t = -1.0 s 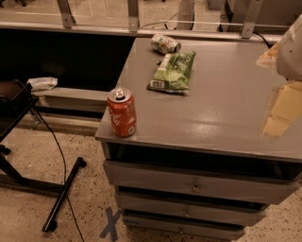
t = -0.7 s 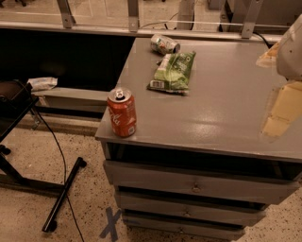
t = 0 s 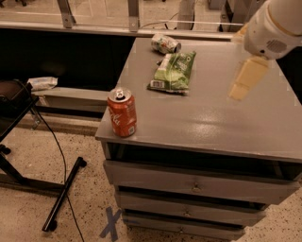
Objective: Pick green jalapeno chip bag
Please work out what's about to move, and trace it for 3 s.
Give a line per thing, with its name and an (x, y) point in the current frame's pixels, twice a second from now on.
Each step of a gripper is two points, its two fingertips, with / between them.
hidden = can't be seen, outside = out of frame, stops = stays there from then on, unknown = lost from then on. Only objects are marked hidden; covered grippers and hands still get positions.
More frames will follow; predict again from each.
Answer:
green jalapeno chip bag: (173, 73) (173, 73) (173, 73) (173, 73) (171, 72) (177, 69) (199, 60)
robot gripper: (235, 98)/(232, 40) (202, 83)/(204, 31) (181, 78)/(182, 32) (172, 82)/(172, 44) (166, 81)/(168, 57) (172, 75)/(175, 59) (193, 58)/(194, 45)

